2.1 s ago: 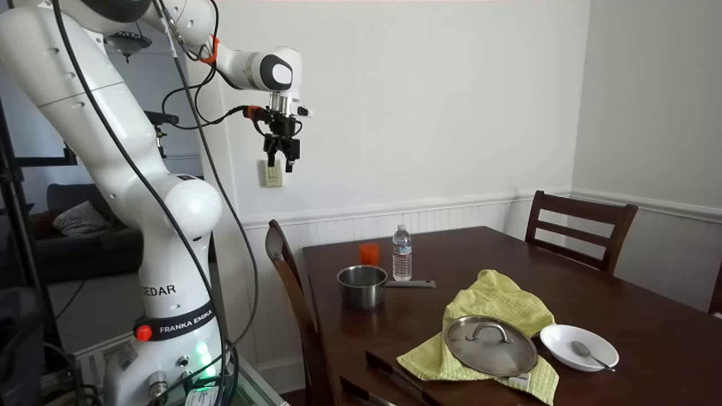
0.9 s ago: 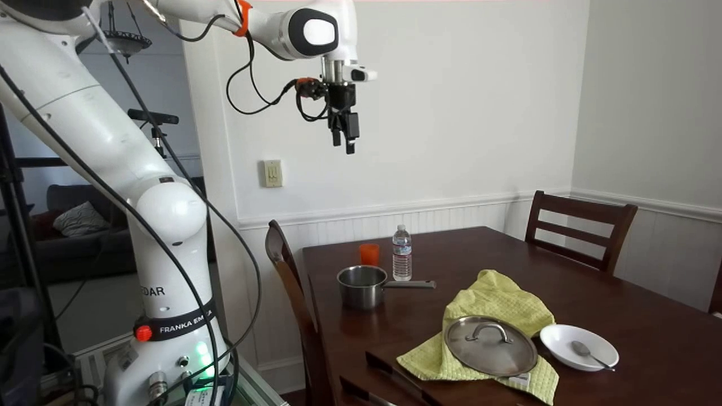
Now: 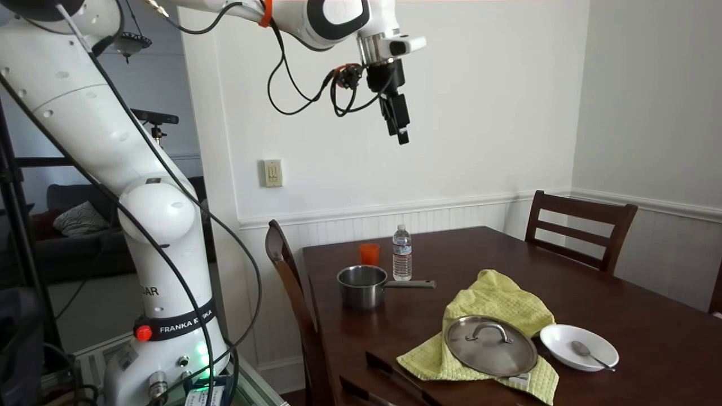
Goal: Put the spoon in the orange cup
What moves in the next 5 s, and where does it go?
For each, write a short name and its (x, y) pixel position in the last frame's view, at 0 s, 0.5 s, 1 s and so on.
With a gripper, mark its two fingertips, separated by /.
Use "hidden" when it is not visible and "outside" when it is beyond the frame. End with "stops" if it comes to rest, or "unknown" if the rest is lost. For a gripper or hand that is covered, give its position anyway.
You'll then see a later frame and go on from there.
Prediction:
gripper: (405, 143)/(396, 136) (480, 176)/(468, 170) (496, 216)/(485, 207) (480, 230)/(461, 224) (530, 229)/(487, 224) (579, 222)/(521, 219) (600, 219)/(539, 221) (613, 261)/(556, 258) (591, 303)/(541, 295) (593, 301)/(543, 294) (595, 336)/(545, 327)

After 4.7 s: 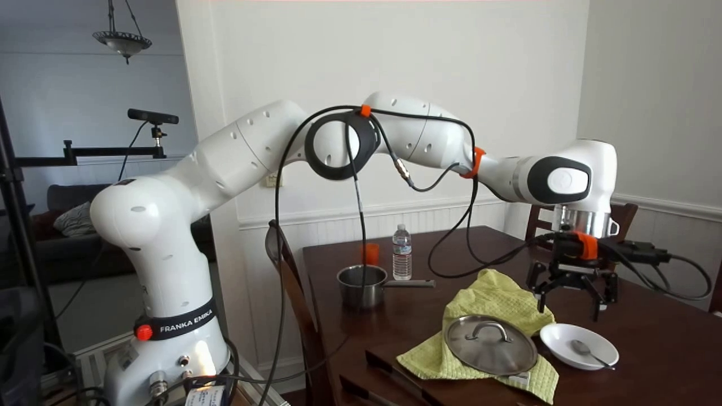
metal spoon: (590, 354) (590, 354) (590, 354) (590, 354) (590, 354) (588, 354) (582, 340) (575, 308) (528, 272) (482, 239) (459, 218)
gripper: (592, 320)/(543, 312) (604, 332)/(554, 325) (616, 325)/(566, 322) (612, 341)/(569, 339) (599, 355)/(573, 353) (596, 361)/(582, 360) (590, 351)/(586, 351) (591, 314)/(587, 315) (531, 276)/(529, 276) (477, 238)/(475, 239) (469, 226)/(468, 226)

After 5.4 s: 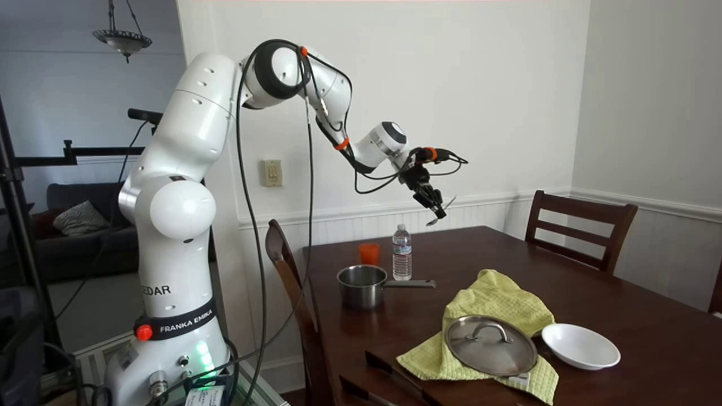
metal spoon: (440, 214) (406, 200) (405, 210) (398, 219) (388, 223) (382, 225) (386, 224) (382, 229) (378, 233) (376, 239) (377, 247)
gripper: (444, 216)/(443, 216) (404, 197)/(403, 197) (410, 216)/(410, 216) (402, 220)/(402, 220) (383, 228)/(382, 228) (388, 224)/(387, 225) (389, 225)/(388, 226) (384, 231)/(384, 231) (381, 234)/(381, 235) (379, 236)/(377, 236) (381, 228)/(376, 230)

